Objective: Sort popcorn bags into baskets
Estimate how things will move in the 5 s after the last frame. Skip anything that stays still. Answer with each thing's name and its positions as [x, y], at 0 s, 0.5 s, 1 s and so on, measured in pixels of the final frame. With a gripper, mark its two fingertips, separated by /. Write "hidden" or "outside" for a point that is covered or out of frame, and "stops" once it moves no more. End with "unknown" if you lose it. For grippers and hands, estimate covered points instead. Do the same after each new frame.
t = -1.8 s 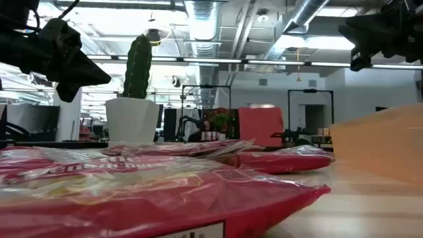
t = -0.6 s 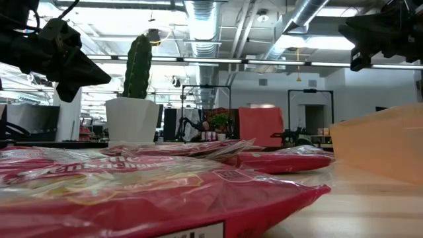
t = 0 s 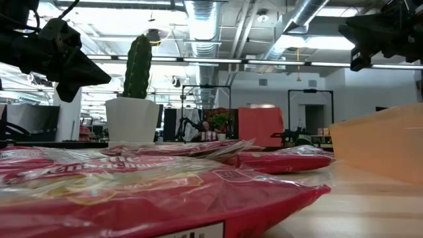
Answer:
red popcorn bag: [211, 145] [211, 145] [211, 145] [211, 145] [211, 145] [211, 145] [211, 145] [211, 145] [211, 145] [215, 142] [236, 123]
robot's left gripper: [114, 77]/[114, 77] [117, 63]/[117, 63] [109, 74]/[109, 74] [109, 66]/[109, 64] [118, 30]/[116, 3] [170, 28]/[178, 2] [193, 102]/[206, 79] [198, 145]/[214, 125] [202, 142]/[217, 123] [200, 144]/[214, 127] [217, 123]/[227, 101]
robot's right gripper: [346, 22]/[338, 30] [342, 15]/[335, 26] outside/[341, 8] [331, 21]/[332, 29] [318, 70]/[333, 78] [288, 90]/[302, 100] [255, 112]/[269, 125] [251, 123]/[265, 135] [237, 138]/[250, 153] [235, 145]/[240, 152] [243, 111]/[243, 111]

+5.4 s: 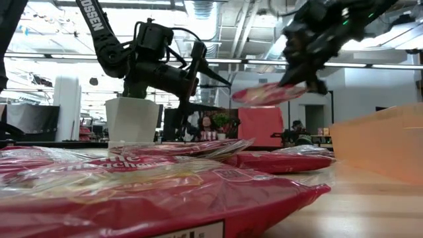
red popcorn bag: [270, 95] [316, 93] [363, 92] [401, 91] hidden hidden hidden hidden hidden hidden hidden
red popcorn bag: [148, 150] [148, 150] [148, 150] [148, 150] [148, 150] [148, 150] [148, 150] [148, 150] [156, 149] [165, 148] [170, 148]
robot's left gripper: [227, 100]/[232, 77] [226, 103]/[232, 79] [225, 106]/[231, 84] [225, 106]/[231, 84] [227, 98]/[231, 74] [204, 58]/[212, 31] [140, 95]/[155, 77] [122, 134]/[140, 120] [142, 155]/[159, 140] [155, 161]/[162, 154] [173, 141]/[173, 141]
robot's right gripper: [283, 83]/[283, 83] [396, 62]/[395, 63] outside outside outside [339, 49]/[336, 65] [262, 61]/[267, 76] [227, 99]/[235, 112] [226, 107]/[235, 120] [227, 111]/[236, 123] [223, 105]/[233, 119]

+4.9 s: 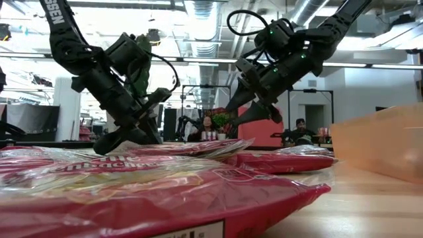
red popcorn bag: [170, 148] [170, 148] [170, 148] [170, 148] [173, 148] [188, 144] [205, 135] [198, 135] [198, 146] stops
robot's left gripper: [170, 147]/[170, 147] [180, 120]/[180, 120] [171, 129]/[171, 128] [162, 145]/[177, 129] [183, 160]/[199, 144] [192, 151]/[192, 151] [199, 117]/[199, 117] [199, 105]/[199, 105] [198, 110]/[201, 106] [187, 129]/[200, 125] [185, 150]/[196, 146]
robot's right gripper: [225, 109]/[234, 122] [223, 101]/[232, 117] [227, 108]/[239, 124] stops

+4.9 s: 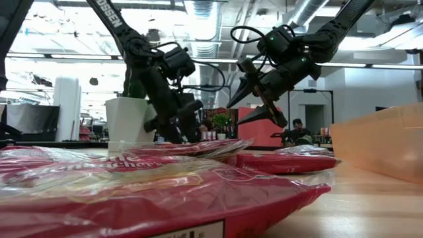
red popcorn bag: [198, 146] [206, 146] [206, 146] [208, 146] [244, 130] [288, 111] [332, 91] [382, 97] [383, 111] [378, 124] hidden
robot's left gripper: [187, 145]/[198, 142] [182, 159]/[185, 158] [185, 158]/[186, 158] [187, 158]/[187, 158] [191, 155]/[191, 155] [191, 108]/[195, 104] [187, 66]/[190, 62] [187, 73]/[190, 69] [186, 75]/[190, 70] [185, 75]/[189, 71] [188, 74]/[194, 67]
robot's right gripper: [227, 106]/[238, 122] [232, 115]/[245, 130] [236, 121]/[250, 135] [222, 140]/[236, 154] [219, 145]/[224, 150] [231, 114]/[232, 115] [329, 83]/[330, 84] [381, 91]/[380, 92] [386, 106]/[382, 109] [397, 116]/[392, 119] [384, 104]/[370, 114]

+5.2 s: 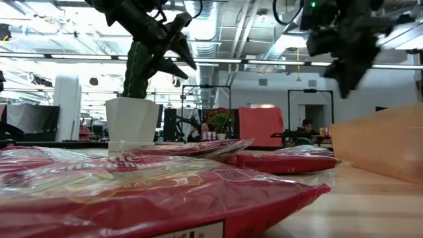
red popcorn bag: [299, 153] [299, 153] [299, 153] [299, 153] [298, 153] [279, 152] [256, 150] [233, 149] [228, 149] stops
robot's left gripper: [194, 71]/[200, 62] [241, 80]/[241, 80] [281, 107]/[281, 107] [298, 126]/[298, 126] [289, 148]/[289, 148] [256, 165]/[256, 165] [236, 161]/[236, 161] [231, 117]/[231, 117] [223, 63]/[223, 63] [202, 126]/[209, 118] [206, 154]/[222, 136]
robot's right gripper: [348, 90]/[341, 98] [324, 74]/[327, 77] [333, 58]/[335, 60] [333, 56]/[335, 58] [335, 58]/[337, 60] [339, 78]/[341, 80] [325, 100]/[331, 105] [318, 99]/[326, 105] [299, 98]/[306, 105] [271, 112]/[278, 119] [267, 119]/[274, 126]

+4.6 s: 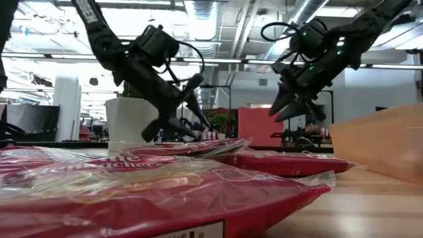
red popcorn bag: [228, 149] [228, 149] [228, 149] [228, 149] [228, 149] [226, 148] [221, 147] [215, 143] [212, 138] [222, 120] [241, 97]
robot's left gripper: [204, 131]/[213, 120] [208, 153]/[223, 135] [208, 152]/[219, 140] [208, 152]/[224, 135] [208, 152]/[224, 134] [206, 155]/[221, 139] [208, 154]/[224, 139] [209, 155]/[224, 139] [217, 146]/[230, 129] [220, 113]/[229, 94] [230, 89]/[235, 67]
robot's right gripper: [268, 114]/[274, 121] [268, 120]/[275, 126] [265, 123]/[272, 130] [251, 136]/[258, 143] [247, 141]/[260, 154] [234, 141]/[246, 154] [228, 141]/[239, 155] [228, 141]/[233, 148] [227, 141]/[227, 141] [226, 122]/[226, 122] [255, 93]/[255, 93]

